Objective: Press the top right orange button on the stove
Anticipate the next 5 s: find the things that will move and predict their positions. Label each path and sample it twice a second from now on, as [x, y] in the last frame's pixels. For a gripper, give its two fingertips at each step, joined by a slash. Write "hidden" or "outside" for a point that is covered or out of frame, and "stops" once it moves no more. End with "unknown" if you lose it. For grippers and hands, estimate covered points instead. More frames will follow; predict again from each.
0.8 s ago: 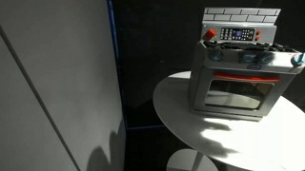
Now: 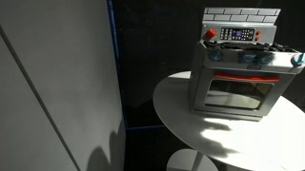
black robot gripper: outside outside outside outside [286, 20]/[303, 20] [282, 21]/[303, 21] [280, 23]/[303, 22] [275, 24]/[303, 24] [270, 26]/[299, 26] [265, 28]/[293, 29] [263, 31]/[290, 31]

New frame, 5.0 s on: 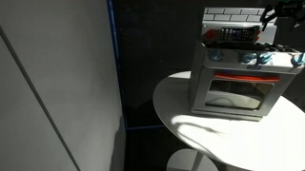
black robot gripper: [263, 31]/[290, 31] [261, 33]/[288, 33] [260, 33]/[287, 34] [259, 33]/[286, 33] [258, 33]/[285, 33] [258, 33]/[284, 34] [257, 33]/[284, 34] [259, 33]/[286, 33] [266, 31]/[295, 30] [274, 25]/[303, 24] outside

